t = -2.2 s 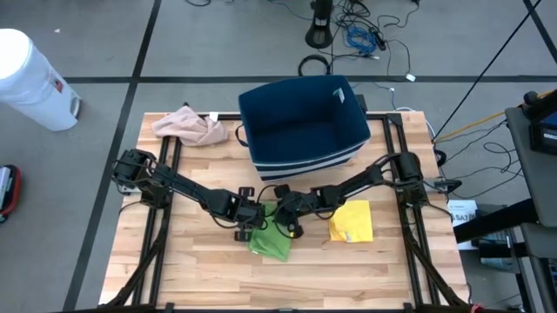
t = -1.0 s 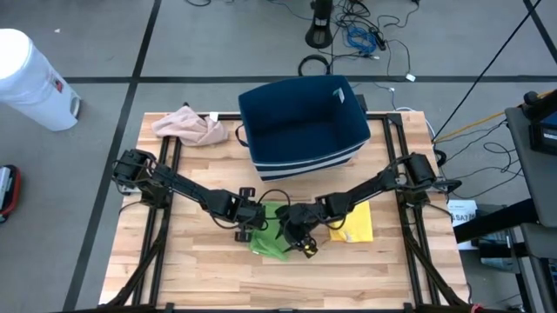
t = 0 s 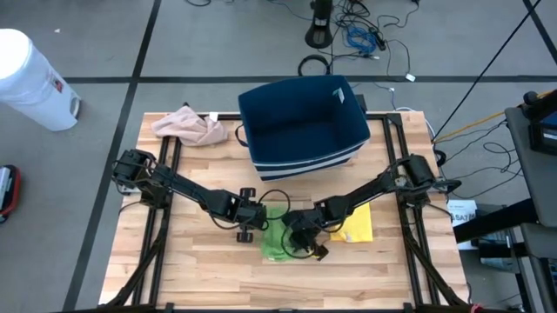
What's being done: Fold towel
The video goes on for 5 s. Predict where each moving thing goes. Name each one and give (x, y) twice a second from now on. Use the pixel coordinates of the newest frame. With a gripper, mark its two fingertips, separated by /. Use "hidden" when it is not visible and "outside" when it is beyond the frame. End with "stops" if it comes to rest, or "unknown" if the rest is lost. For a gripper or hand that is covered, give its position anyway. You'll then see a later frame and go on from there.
green towel: (282, 233) (314, 205) (336, 198) (338, 207) (339, 214) (339, 216) (338, 218) stops
robot's left gripper: (258, 213)/(257, 220) (260, 213)/(260, 220) (260, 213)/(260, 221) (260, 213)/(260, 221) (261, 213)/(260, 221) (261, 213)/(260, 221) (261, 213)/(260, 221) (264, 209)/(263, 216) (262, 192)/(262, 199) (264, 175)/(266, 182) (262, 174)/(264, 181)
robot's right gripper: (297, 247)/(296, 247) (314, 214)/(314, 214) (330, 200)/(330, 200) (333, 213)/(333, 213) (336, 219)/(336, 219) (334, 237)/(334, 233) (333, 244)/(331, 230) (329, 235)/(326, 221) (324, 226)/(322, 211) stops

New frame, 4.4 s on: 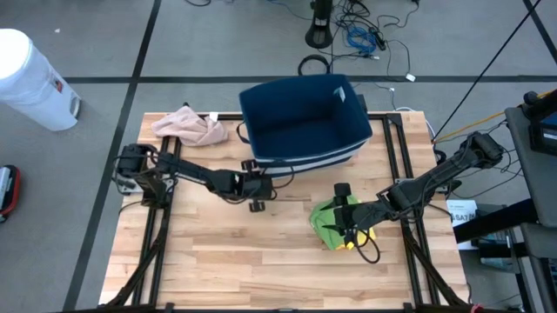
pink towel: (191, 128) (191, 128) (191, 128) (191, 128) (191, 128) (191, 128) (191, 128) (191, 128) (192, 129) (203, 141) (227, 174)
robot's left gripper: (264, 178)/(265, 185) (264, 171)/(265, 178) (260, 186)/(261, 194) (257, 184)/(258, 193) (234, 158)/(236, 167) (222, 143)/(227, 149) (212, 132)/(218, 137) (213, 132)/(220, 136) (217, 140)/(222, 145) (232, 158)/(232, 158) (243, 204)/(243, 204)
robot's right gripper: (323, 224)/(320, 210) (322, 225)/(320, 210) (321, 225)/(318, 211) (320, 225)/(318, 211) (320, 227)/(317, 213) (319, 228)/(316, 214) (319, 230)/(316, 216) (318, 230)/(315, 216) stops

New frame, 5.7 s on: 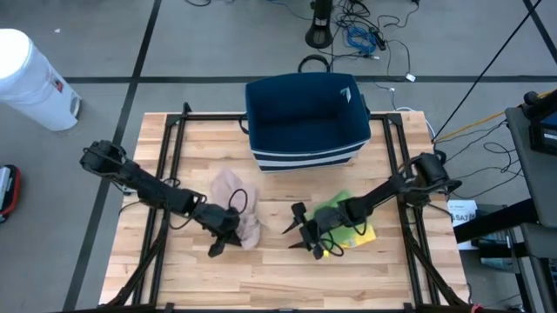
pink towel: (236, 210) (237, 212) (237, 213) (238, 213) (238, 212) (238, 211) (239, 210) (245, 210) (262, 212) (266, 214) (267, 214)
robot's left gripper: (241, 246)/(241, 246) (238, 250)/(238, 250) (235, 255)/(235, 255) (236, 253)/(235, 253) (236, 253)/(236, 253) (239, 249)/(239, 249) (241, 248)/(241, 248) (240, 247)/(240, 247) (247, 244)/(245, 249) stops
robot's right gripper: (287, 246)/(282, 233) (269, 243)/(264, 231) (255, 233)/(251, 220) (252, 232)/(249, 223) (251, 228)/(248, 220) (251, 228)/(248, 220) (254, 227)/(253, 224) (255, 232)/(255, 232) (273, 237)/(273, 237) (283, 246)/(280, 242) (282, 239)/(280, 236)

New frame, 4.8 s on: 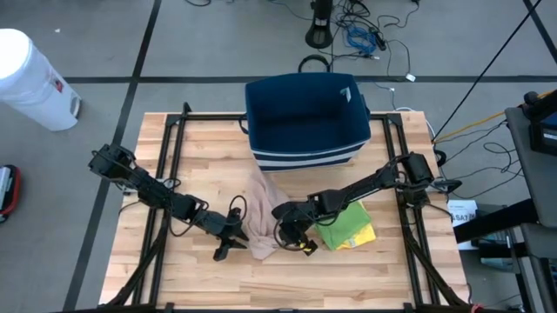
robot's right gripper: (282, 245)/(279, 240) (285, 238)/(283, 235) (285, 236)/(282, 232) (285, 236)/(284, 233) (286, 235)/(283, 232) (284, 232)/(282, 230) (284, 233)/(283, 231) stops

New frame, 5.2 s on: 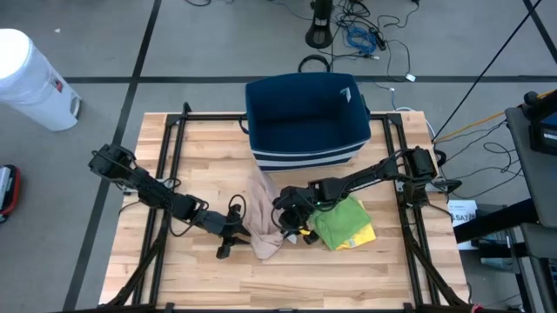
pink towel: (267, 214) (267, 214) (271, 212) (281, 214) (291, 216) (300, 217) (300, 218) (301, 219) (302, 220) (298, 211) (291, 197)
robot's left gripper: (251, 237)/(249, 245) (251, 237)/(249, 245) (259, 233)/(257, 241) (267, 223)/(264, 232) (266, 200)/(267, 208) (263, 199)/(264, 206) (262, 192)/(263, 204) (265, 195)/(264, 206) (275, 203)/(274, 211) (274, 205)/(274, 209) (271, 203)/(271, 203)
robot's right gripper: (283, 237)/(281, 234) (282, 235)/(282, 235) (284, 224)/(284, 224) (295, 193)/(295, 193) (307, 195)/(307, 195) (311, 202)/(311, 202) (313, 207)/(313, 207) (313, 207)/(313, 207) (313, 207)/(313, 207) (315, 207)/(315, 207) (321, 206)/(321, 206)

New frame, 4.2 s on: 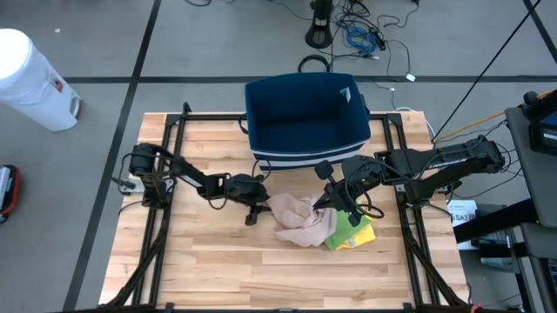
pink towel: (302, 220) (295, 206) (288, 192) (288, 197) (270, 222) (247, 236) (242, 237) (243, 236) (243, 235) (244, 233) (255, 235)
robot's left gripper: (275, 203)/(274, 210) (274, 209)/(273, 210) (262, 190)/(262, 190) (245, 184)/(245, 184) (232, 212)/(232, 212) (229, 215)/(229, 215) (243, 205)/(243, 205) (243, 206)/(243, 206) (243, 204)/(243, 204) (247, 200)/(247, 200) (241, 212)/(241, 212)
robot's right gripper: (313, 207)/(313, 207) (316, 207)/(316, 207) (321, 193)/(321, 193) (325, 174)/(325, 174) (358, 204)/(358, 204) (339, 215)/(337, 211) (303, 245)/(297, 236) (269, 252)/(265, 243) (259, 248)/(253, 232) (252, 244)/(249, 236) (282, 252)/(282, 252)

